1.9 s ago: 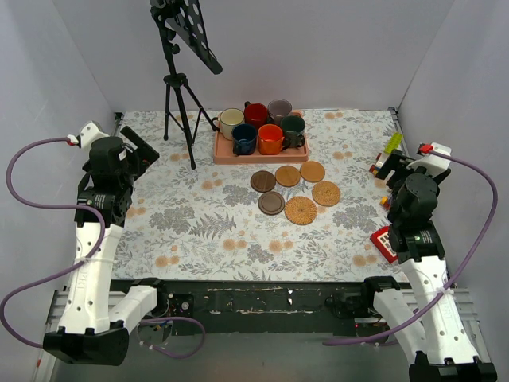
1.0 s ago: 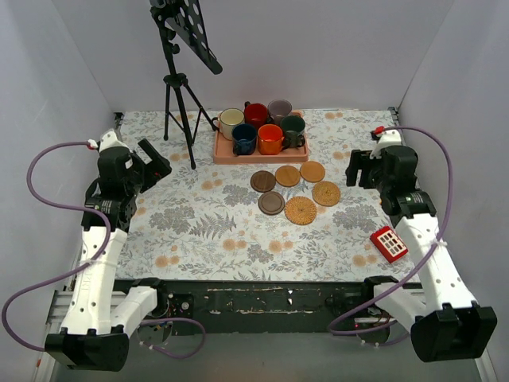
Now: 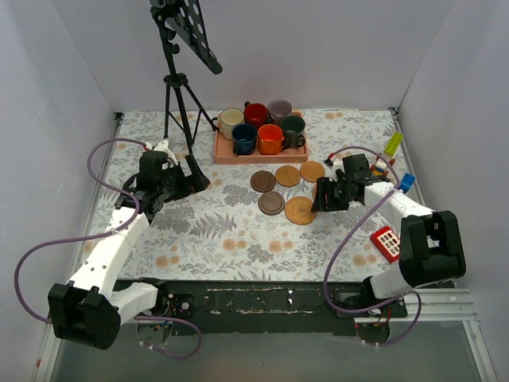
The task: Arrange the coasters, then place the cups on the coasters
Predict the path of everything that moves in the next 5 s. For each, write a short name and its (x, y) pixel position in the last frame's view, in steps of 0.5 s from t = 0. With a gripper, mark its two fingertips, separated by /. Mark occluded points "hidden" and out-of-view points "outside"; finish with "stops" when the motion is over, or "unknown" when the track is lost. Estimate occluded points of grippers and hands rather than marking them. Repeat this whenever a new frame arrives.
woven rattan coaster: (301, 210) (301, 210) (296, 216) (288, 225) (284, 229) (283, 230) (275, 231) (256, 233) (245, 235) stops
robot's left gripper: (187, 189)/(211, 181) (194, 189)/(217, 183) (196, 188)/(219, 183) (195, 189)/(218, 184) (195, 200)/(218, 195) (202, 205)/(225, 200) (202, 206)/(224, 202) (200, 210)/(222, 205) (205, 223)/(228, 219) (219, 234)/(242, 236) (224, 232)/(244, 234)
robot's right gripper: (312, 209)/(325, 208) (309, 208)/(321, 208) (303, 202)/(312, 202) (291, 211)/(299, 208) (283, 220)/(298, 215) (291, 229)/(306, 225) (286, 232)/(298, 229) (255, 230)/(265, 226) (251, 215)/(266, 210) (278, 201)/(298, 198) (280, 200)/(299, 198)

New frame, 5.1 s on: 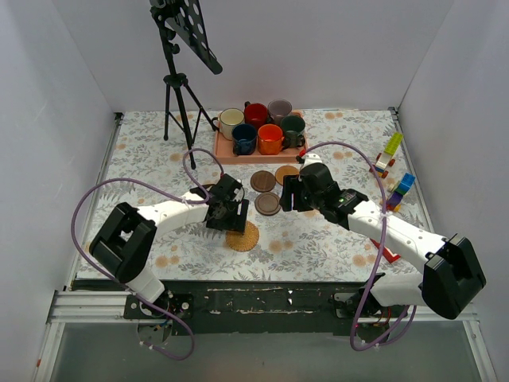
woven rattan coaster: (242, 236) (242, 236) (242, 236) (242, 236) (234, 227) (216, 213) (202, 203) (196, 196) stops
robot's left gripper: (225, 229)/(244, 232) (227, 229)/(244, 232) (226, 232)/(243, 234) (228, 231)/(242, 234) (223, 226)/(235, 227) (201, 214)/(211, 212) (187, 204)/(196, 202) (183, 197)/(192, 195) (174, 193)/(195, 189) (173, 183)/(197, 175) (186, 176)/(211, 168)
robot's right gripper: (280, 200)/(299, 198) (282, 198)/(301, 196) (283, 199)/(302, 197) (283, 199)/(302, 197) (286, 196)/(305, 194) (287, 195)/(306, 193) (290, 198)/(309, 196) (293, 198)/(313, 196) (304, 191)/(325, 189) (326, 186)/(350, 188) (328, 190)/(350, 191)

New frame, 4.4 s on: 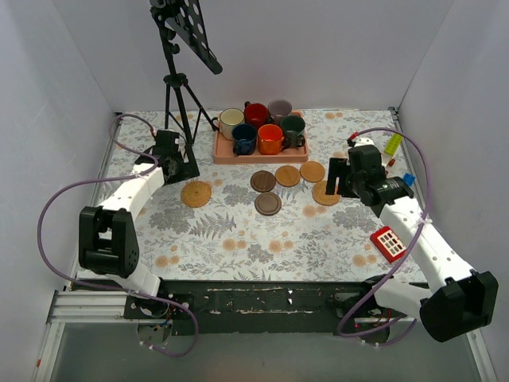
woven rattan coaster: (326, 193) (326, 193) (326, 193) (326, 193) (326, 193) (325, 195) (322, 206) (301, 218) (277, 229) (256, 231) (242, 229)
robot's left gripper: (171, 182)/(195, 175) (187, 179)/(211, 170) (194, 170)/(218, 161) (196, 171)/(220, 162) (196, 171)/(220, 162) (196, 171)/(220, 162) (195, 179)/(219, 169) (198, 182)/(222, 173) (197, 192)/(222, 184) (192, 199)/(217, 191) (190, 204)/(215, 196)
robot's right gripper: (327, 185)/(352, 186) (328, 190)/(350, 192) (326, 191)/(345, 192) (328, 189)/(345, 189) (328, 189)/(343, 190) (329, 191)/(342, 192) (326, 205)/(339, 206) (305, 218)/(317, 215) (279, 228)/(291, 223) (259, 229)/(269, 223) (246, 227)/(256, 221)

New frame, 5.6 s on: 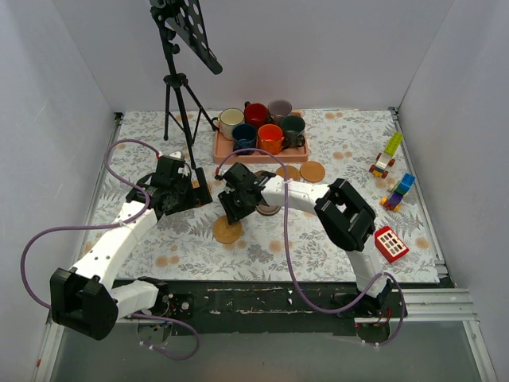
woven rattan coaster: (227, 229) (227, 229) (227, 229) (227, 229) (227, 229) (227, 229) (227, 229) (227, 226) (223, 220) (221, 215) (219, 213)
robot's left gripper: (187, 207)/(213, 199) (192, 208)/(217, 204) (216, 221)/(241, 225) (229, 227)/(247, 233) (231, 226)/(247, 232) (231, 228)/(245, 232) (230, 227)/(244, 231) (229, 224)/(242, 227) (225, 218)/(238, 220) (222, 214)/(236, 216) (220, 212)/(234, 214)
robot's right gripper: (229, 223)/(238, 218) (235, 211)/(250, 203) (270, 210)/(289, 205) (279, 200)/(298, 199) stops

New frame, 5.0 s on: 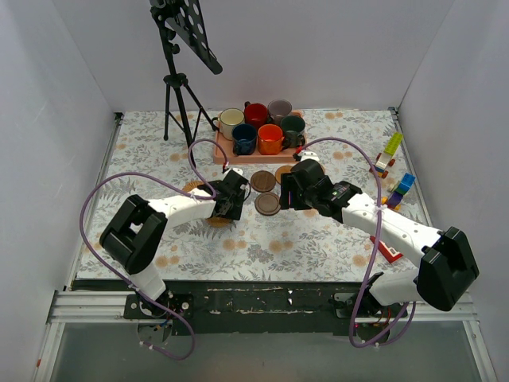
dark wooden coaster: (263, 181) (263, 181) (263, 181) (263, 181) (263, 181) (263, 181) (263, 181) (263, 181) (263, 181) (257, 182) (240, 183)
robot's left gripper: (220, 212)/(234, 214) (219, 211)/(232, 213) (217, 209)/(235, 213) (220, 196)/(243, 200) (237, 177)/(261, 182) (243, 181)/(260, 183) (244, 182)/(256, 183) (249, 178)/(258, 179) (252, 177)/(255, 177) (246, 178)/(247, 178) (231, 179)/(232, 179)
robot's right gripper: (280, 200)/(300, 199) (280, 200)/(300, 199) (279, 199)/(299, 198) (281, 195)/(300, 193) (285, 186)/(305, 185) (297, 171)/(318, 171) (296, 168)/(317, 166) (294, 168)/(316, 165) (293, 170)/(314, 166) (292, 169)/(313, 166) (287, 167)/(308, 164)

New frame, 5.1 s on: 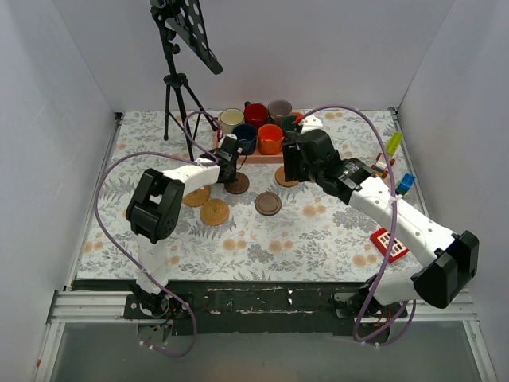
dark wooden coaster: (236, 183) (233, 183) (231, 182) (231, 182) (231, 182) (231, 182) (228, 182) (224, 180) stops
robot's left gripper: (226, 179)/(227, 179) (218, 179)/(223, 179) (216, 164)/(234, 164) (225, 171)/(246, 173) (230, 177)/(249, 181) (236, 181)/(252, 184) (233, 184)/(243, 186) (228, 182)/(237, 183) (226, 180)/(235, 182) (226, 181)/(234, 182) (226, 185)/(234, 186)
robot's right gripper: (285, 168)/(305, 164) (280, 165)/(300, 161) (278, 164)/(298, 160) (274, 161)/(294, 157) stops

